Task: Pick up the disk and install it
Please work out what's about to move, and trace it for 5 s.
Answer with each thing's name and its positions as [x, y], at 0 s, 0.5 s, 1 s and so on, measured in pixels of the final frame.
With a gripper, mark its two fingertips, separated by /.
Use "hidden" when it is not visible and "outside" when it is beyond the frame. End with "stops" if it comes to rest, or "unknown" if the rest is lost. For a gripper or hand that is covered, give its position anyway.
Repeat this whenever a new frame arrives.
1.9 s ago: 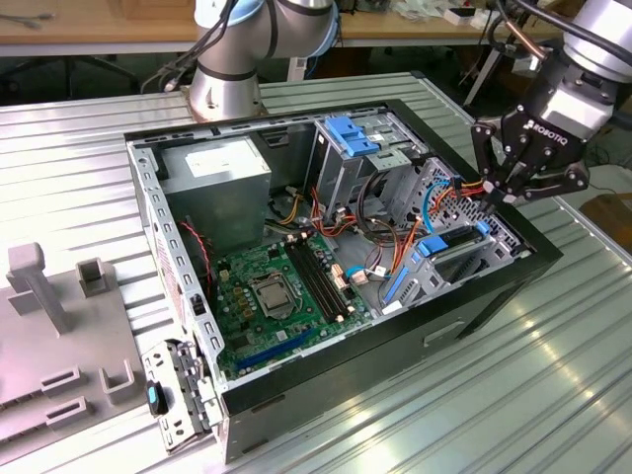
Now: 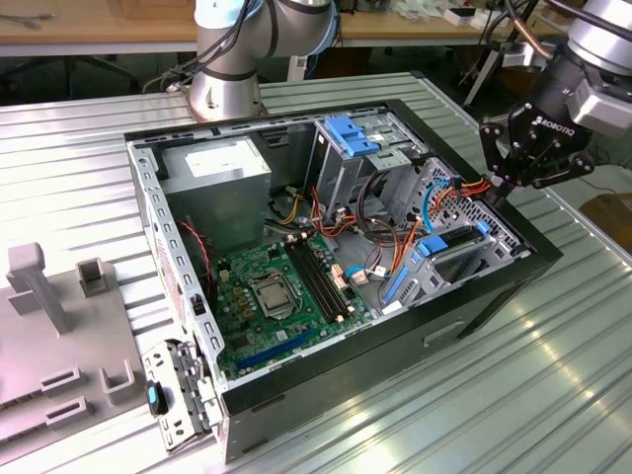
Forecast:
black SATA power plug with coloured wires: [491, 197] [491, 197] [492, 196] [491, 195] [490, 193] [488, 189] [488, 185] [489, 181] [488, 177] stops
gripper: [493, 195]/[493, 196] [494, 196]/[494, 196] [494, 196]/[495, 196] [494, 194]/[494, 194] [491, 190]/[491, 190] [489, 187]/[490, 187] [489, 183]/[490, 183] [490, 176]/[491, 176] [490, 170]/[490, 170] stops

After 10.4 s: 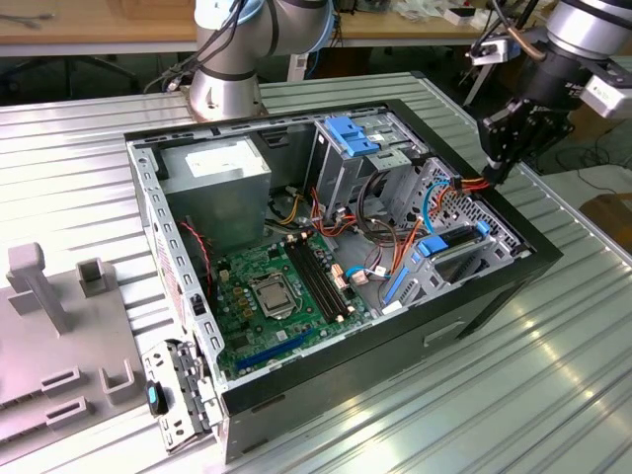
black SATA power plug with coloured wires: [490, 182] [487, 184] [485, 186] [484, 186] [484, 186] [483, 186] [482, 186] [480, 186] stops
gripper: [492, 175]/[496, 175] [486, 178]/[490, 178] [486, 179]/[490, 179] [486, 179]/[490, 179] [485, 179]/[490, 179] [484, 179]/[489, 180] stops

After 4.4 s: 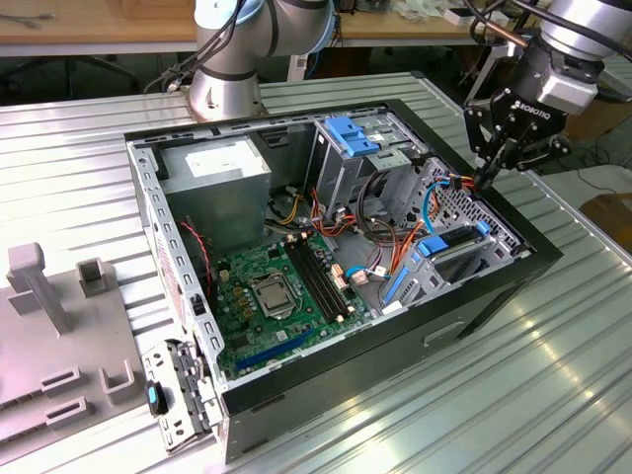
black SATA power plug with coloured wires: [478, 187] [477, 186] [475, 186] [474, 186] [473, 185] [472, 185] [471, 185] [470, 185] [467, 186] [464, 186] [462, 187]
gripper: [480, 178]/[485, 180] [480, 178]/[484, 180] [479, 177]/[484, 180] [478, 177]/[483, 180] [478, 177]/[482, 180] [477, 177]/[481, 180] [477, 177]/[481, 180] [476, 176]/[480, 180] [473, 177]/[477, 181] [469, 180]/[473, 183] [469, 180]/[472, 183]

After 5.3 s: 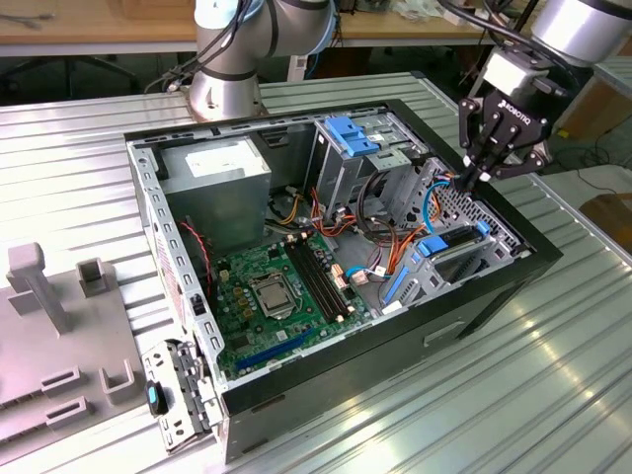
black SATA power plug with coloured wires: [460, 188] [463, 192] [466, 196] [468, 201] [470, 205] [468, 208] [465, 213] [465, 216] [465, 219] stops
gripper: [469, 181]/[472, 184] [471, 186]/[474, 189] [475, 193]/[479, 196] [477, 196]/[480, 199] [476, 197]/[480, 201] [475, 199]/[479, 202] [474, 201]/[477, 205] [471, 205]/[474, 208] [473, 210]/[476, 214] stops

